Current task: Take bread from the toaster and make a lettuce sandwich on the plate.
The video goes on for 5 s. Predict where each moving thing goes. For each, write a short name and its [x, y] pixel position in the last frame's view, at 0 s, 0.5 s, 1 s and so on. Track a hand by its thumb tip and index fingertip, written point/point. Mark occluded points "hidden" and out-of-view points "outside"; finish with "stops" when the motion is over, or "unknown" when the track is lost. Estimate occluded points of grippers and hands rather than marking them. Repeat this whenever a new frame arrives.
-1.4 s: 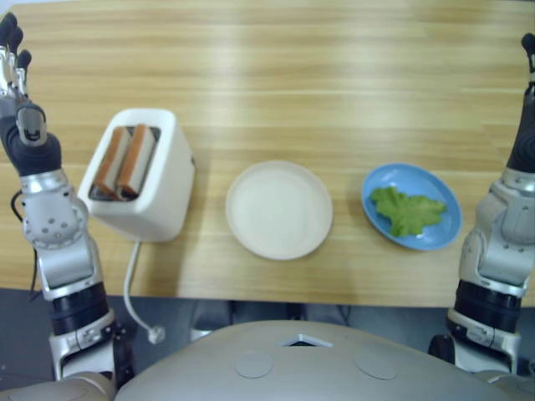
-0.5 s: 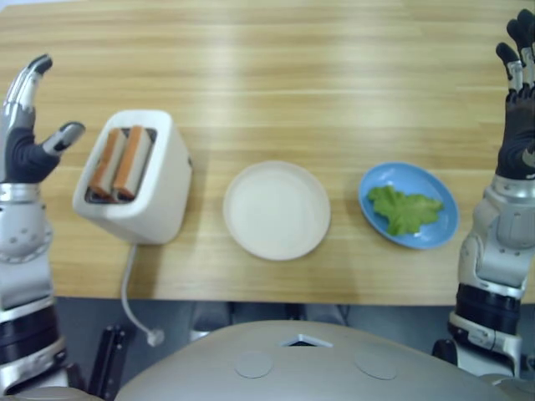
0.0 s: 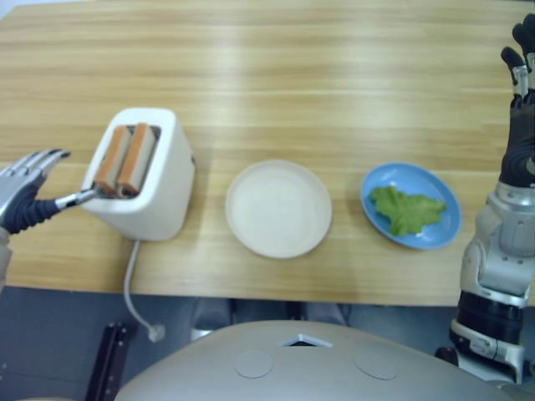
slice of bread: [118, 165] [120, 163] [122, 160] [126, 156] [130, 150] [125, 114] [120, 79] [135, 62] [235, 120] [294, 170] [294, 196]
slice of bread: [140, 165] [143, 164] [145, 163] [149, 160] [156, 155] stops
left robot hand: [98, 192]/[68, 154] [106, 186]/[83, 153] [115, 180]/[98, 152] [122, 169]/[109, 147] [127, 151]/[115, 138] [122, 110]/[106, 95] [116, 69]/[97, 51] [132, 49]/[114, 29] [235, 113]/[230, 92] [296, 170]/[301, 149] [296, 202]/[302, 177]
right robot hand: [533, 160]/[533, 15] [533, 166]/[533, 21] [533, 172]/[533, 28] [533, 175]/[533, 33] [533, 175]/[533, 35] [533, 174]/[533, 32] [533, 172]/[531, 28] [533, 169]/[527, 24] [533, 159]/[519, 21] [533, 154]/[513, 19] [533, 154]/[512, 20]

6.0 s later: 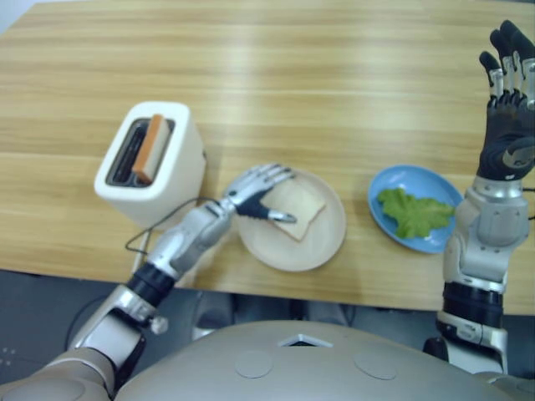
green lettuce leaf: [414, 213] [414, 213] [414, 213] [411, 211] [408, 209] [407, 205] [400, 200] [392, 185] [337, 173] [282, 190] [285, 197]
blue plate: [419, 210] [419, 210] [419, 210] [417, 208] [415, 206] [417, 195] [423, 203] stops
left robot hand: [295, 220]/[293, 175] [251, 139]/[244, 41] [187, 110]/[165, 7] [175, 113]/[150, 12] [181, 121]/[158, 23] [185, 126]/[164, 28] [187, 128]/[168, 30] [200, 121]/[183, 26] [205, 114]/[189, 25] [211, 114]/[196, 23] [211, 117]/[193, 25]
right robot hand: [533, 154]/[507, 23] [469, 160]/[469, 84] [422, 218]/[423, 170] [416, 225]/[412, 179] [414, 233]/[403, 190] [415, 212]/[401, 191] [410, 200]/[398, 186] [407, 182]/[397, 167] [353, 168]/[339, 152] [296, 186]/[285, 172] [297, 195]/[284, 182]

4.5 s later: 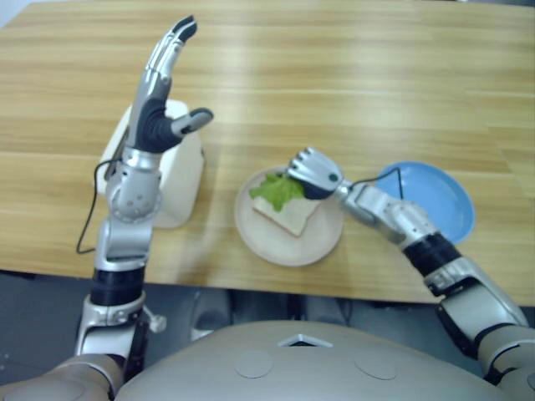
slice of bread: [288, 206] [288, 206] [284, 223] stops
slice of bread: hidden hidden hidden hidden hidden [156, 155] [156, 155] [156, 155] [158, 151] [160, 148] [160, 143]
green lettuce leaf: [282, 190] [285, 197] [286, 205] [288, 216] [289, 221] [290, 223] [290, 223] [290, 223] [292, 224] stops
beige plate: [288, 216] [288, 216] [286, 229] stops
left robot hand: [211, 114]/[196, 23] [211, 117]/[193, 25] [212, 119]/[196, 27] [215, 121]/[200, 30] [202, 117]/[190, 27] [177, 109]/[171, 26] [106, 158]/[81, 119] [160, 177]/[135, 139] [161, 166]/[140, 136] [161, 155]/[144, 133] [160, 144]/[147, 129]
right robot hand: [296, 186]/[285, 172] [297, 195]/[284, 182] [290, 225]/[272, 186] [297, 233]/[272, 189] [305, 240]/[282, 194] [321, 236]/[301, 186] [344, 228]/[333, 171] [348, 220]/[340, 161] [349, 221]/[342, 163] [350, 222]/[344, 165] [350, 221]/[346, 165]

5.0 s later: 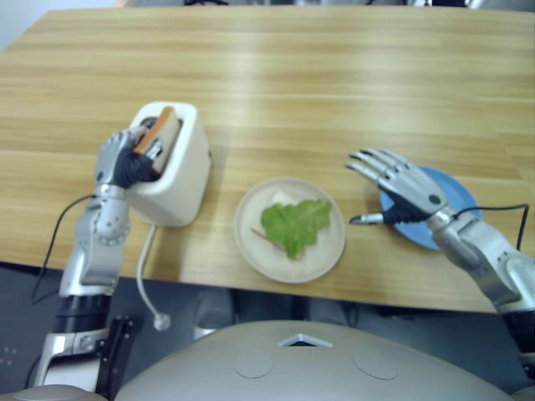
slice of bread: [160, 143] [140, 115] [167, 92] [277, 155] [289, 174] [293, 180] [300, 202] [302, 206] [304, 211] stops
beige plate: [289, 229] [289, 229] [289, 229] [289, 229] [289, 229] [289, 229] [289, 229] [295, 227] [300, 226] stops
left robot hand: [160, 144]/[147, 129] [129, 99]/[115, 87] [159, 88]/[153, 65] [264, 156]/[267, 134] [280, 176]/[285, 156] [285, 181]/[290, 163] [289, 211]/[295, 191] [287, 239]/[298, 203] [285, 267]/[300, 215] [247, 222]/[257, 148] [223, 253]/[231, 210]
right robot hand: [350, 221]/[346, 165] [344, 218]/[340, 162] [340, 210]/[337, 155] [366, 178]/[374, 121] [357, 179]/[364, 123] [351, 184]/[355, 128] [351, 189]/[354, 134] [351, 196]/[349, 140] [350, 204]/[344, 146] [384, 207]/[364, 145] [396, 245]/[380, 212]

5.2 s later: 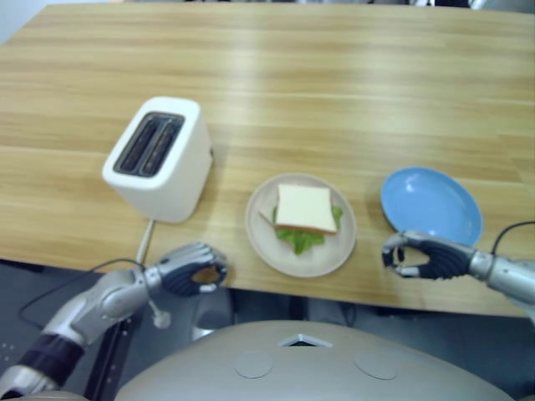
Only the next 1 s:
slice of bread: [294, 218] [290, 192] [286, 170]
slice of bread: [304, 211] [297, 185] [291, 165]
green lettuce leaf: [304, 226] [297, 199] [292, 178]
beige plate: [300, 226] [293, 198] [287, 176]
left robot hand: [217, 286]/[225, 269] [241, 248]/[246, 234] [260, 218]/[263, 206]
right robot hand: [395, 269]/[385, 257] [360, 243]/[352, 232] [332, 223]/[325, 211]

